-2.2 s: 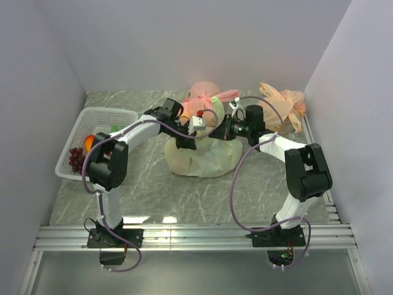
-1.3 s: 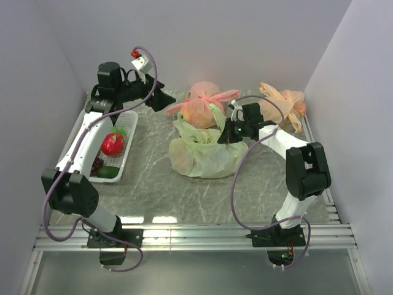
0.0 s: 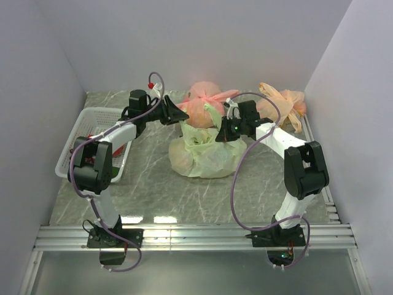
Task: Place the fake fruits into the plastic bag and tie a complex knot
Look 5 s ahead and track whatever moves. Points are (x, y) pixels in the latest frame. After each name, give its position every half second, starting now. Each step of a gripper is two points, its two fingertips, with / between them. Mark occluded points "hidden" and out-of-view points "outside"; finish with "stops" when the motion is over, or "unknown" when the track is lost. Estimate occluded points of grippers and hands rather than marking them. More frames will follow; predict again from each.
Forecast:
robot's left gripper: (185, 119)/(188, 116) (200, 117)/(200, 117) (199, 135)/(199, 135) (200, 131)/(200, 131) (208, 119)/(208, 119) (212, 120)/(212, 120) (216, 117)/(216, 117) (206, 103)/(207, 110) (169, 96)/(176, 104) (176, 111)/(182, 116) (180, 119)/(180, 119)
robot's right gripper: (216, 140)/(216, 140) (207, 138)/(207, 138) (210, 138)/(217, 135) (216, 132)/(223, 129) (210, 129)/(210, 129) (207, 135)/(211, 129) (202, 132)/(205, 126) (203, 130)/(203, 130) stops

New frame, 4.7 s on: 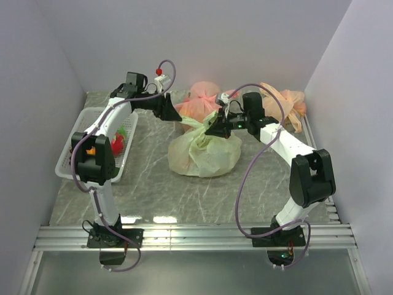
light green plastic bag with fruit: (204, 151) (204, 151) (204, 151) (205, 149) (209, 150) (213, 150) (214, 150) (215, 150) (214, 153) (212, 157) (212, 160)
robot's left gripper: (177, 115)/(182, 119) (180, 117)/(180, 117) (180, 113)/(180, 113) (197, 138)/(197, 138) (207, 146)/(207, 146) (218, 135)/(218, 135) (217, 137)/(217, 137) (218, 135)/(218, 135) (221, 138)/(221, 138) (222, 139)/(222, 139) (221, 145)/(221, 145)
robot's right gripper: (205, 132)/(205, 132) (205, 132)/(205, 132) (205, 132)/(205, 132) (205, 124)/(205, 124) (209, 133)/(209, 133) (210, 131)/(210, 131) (220, 137)/(229, 134) (227, 123)/(229, 123) (214, 141)/(219, 143) (208, 144)/(212, 147) (224, 135)/(229, 135)

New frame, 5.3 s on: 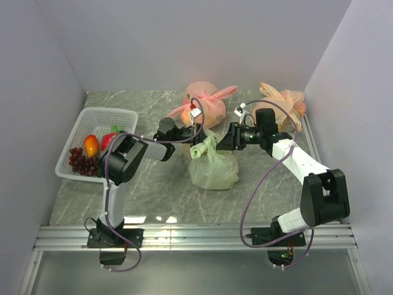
robot's left gripper: (218, 149)/(218, 149) (220, 156)/(220, 156) (222, 146)/(222, 146) (223, 147)/(223, 147) (225, 149)/(225, 149) (225, 149)/(225, 149) (225, 150)/(225, 150) (226, 151)/(226, 151) (224, 149)/(224, 149) (194, 132)/(196, 137) (195, 142)/(199, 150)
robot's right gripper: (216, 147)/(220, 147) (212, 144)/(216, 144) (206, 145)/(213, 144) (203, 141)/(210, 142) (225, 141)/(231, 140) (228, 145)/(231, 147) (225, 146)/(227, 147) (224, 146)/(225, 147) (225, 147)/(225, 147) (227, 143)/(227, 143) (227, 143)/(227, 143)

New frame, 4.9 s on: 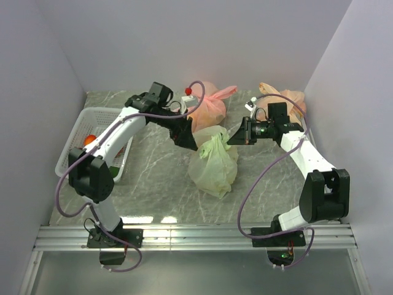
light green plastic bag with fruit: (213, 162) (213, 162) (212, 161) (210, 159) (209, 159) (209, 159) (210, 160) (210, 161) (211, 160) (211, 157) (210, 147)
robot's left gripper: (194, 140)/(197, 148) (203, 146)/(209, 151) (193, 143)/(193, 143) (181, 143)/(181, 143) (173, 136)/(179, 140) (173, 133)/(183, 141) (177, 137)/(187, 148) (176, 137)/(188, 147) (176, 136)/(188, 146) (183, 138)/(185, 140) (167, 128)/(167, 128)
robot's right gripper: (227, 143)/(227, 143) (227, 144)/(227, 144) (231, 143)/(231, 143) (247, 139)/(247, 139) (242, 140)/(248, 137) (234, 138)/(240, 128) (235, 150)/(239, 138) (238, 156)/(240, 141) (242, 156)/(244, 141) (240, 146)/(240, 146) (243, 133)/(243, 133)

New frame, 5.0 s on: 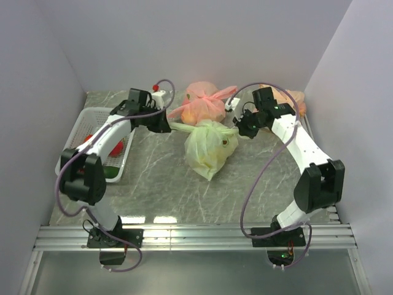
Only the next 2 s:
robot's left gripper: (169, 130)/(169, 130) (163, 143)/(163, 143) (155, 128)/(155, 128) (154, 134)/(155, 134) (137, 103)/(153, 109)
robot's right gripper: (242, 134)/(242, 134) (249, 149)/(249, 149) (248, 139)/(248, 139) (248, 139)/(248, 139) (253, 121)/(268, 109)

